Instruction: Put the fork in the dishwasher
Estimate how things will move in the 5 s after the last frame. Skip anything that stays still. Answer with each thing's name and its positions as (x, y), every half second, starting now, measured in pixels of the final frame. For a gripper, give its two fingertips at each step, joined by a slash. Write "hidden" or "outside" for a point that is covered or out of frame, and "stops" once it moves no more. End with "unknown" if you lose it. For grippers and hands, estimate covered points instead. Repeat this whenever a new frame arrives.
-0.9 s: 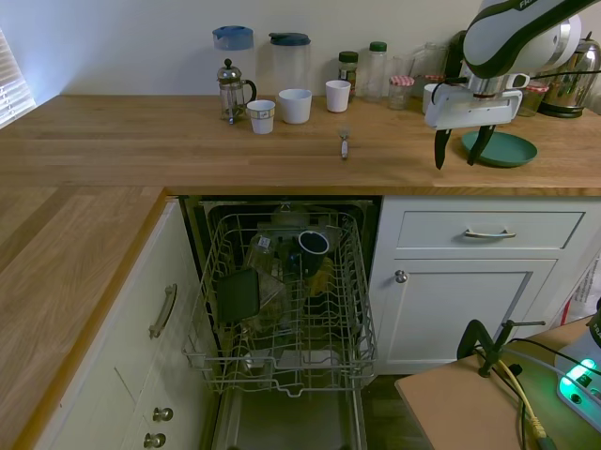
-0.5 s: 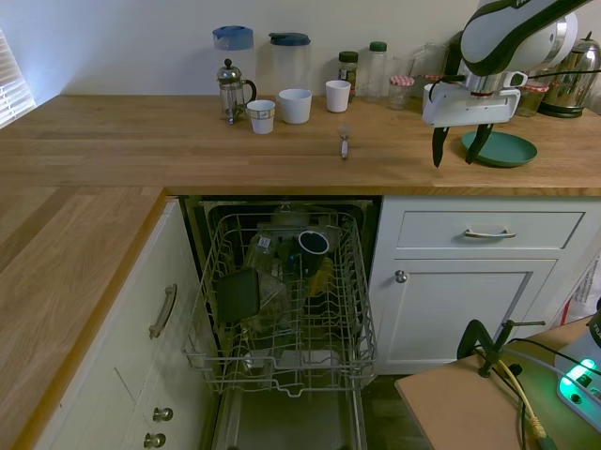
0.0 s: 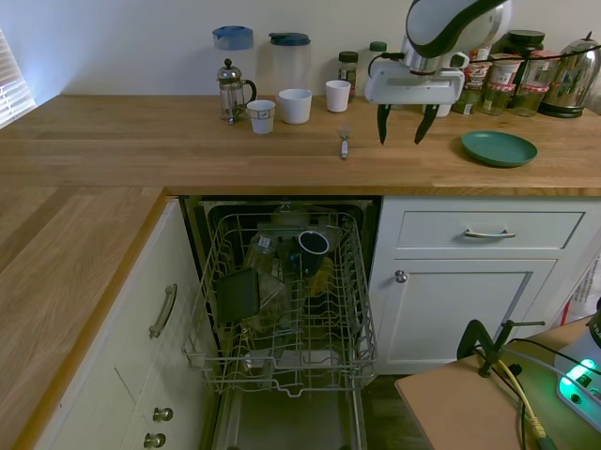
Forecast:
fork with white handle: (344, 143) (344, 143) (344, 143) (344, 143) (344, 143) (344, 143) (344, 143) (345, 141) (349, 133) (358, 134) (356, 153)
gripper: (419, 142)/(385, 143) (375, 130)/(343, 128) (361, 132)/(332, 130) (360, 139)/(332, 137) (360, 143)/(331, 141) (358, 144)/(331, 142) (351, 144)/(337, 143) (345, 143)/(341, 143) (351, 133)/(349, 132) (357, 135)/(355, 135) (356, 156)/(354, 156)

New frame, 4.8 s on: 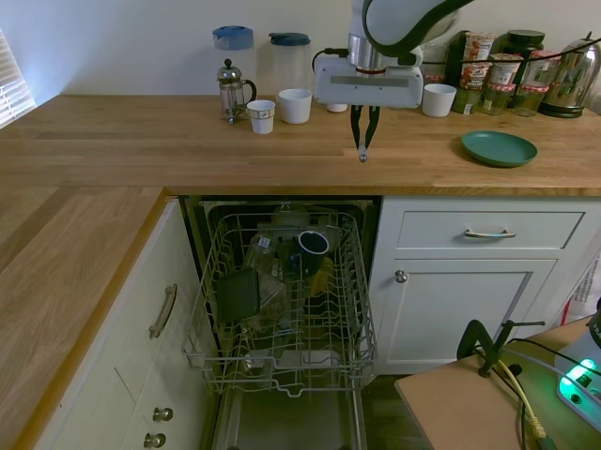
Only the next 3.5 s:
fork with white handle: (362, 143) (347, 166) (338, 220) (329, 274) (321, 294) (319, 315) (316, 326) (312, 336)
gripper: (361, 148)/(358, 148) (347, 166)/(345, 166) (332, 229)/(330, 228) (328, 269)/(325, 269) (319, 288)/(317, 288) (316, 312)/(314, 312) (319, 318)/(316, 318) (323, 318)/(315, 319)

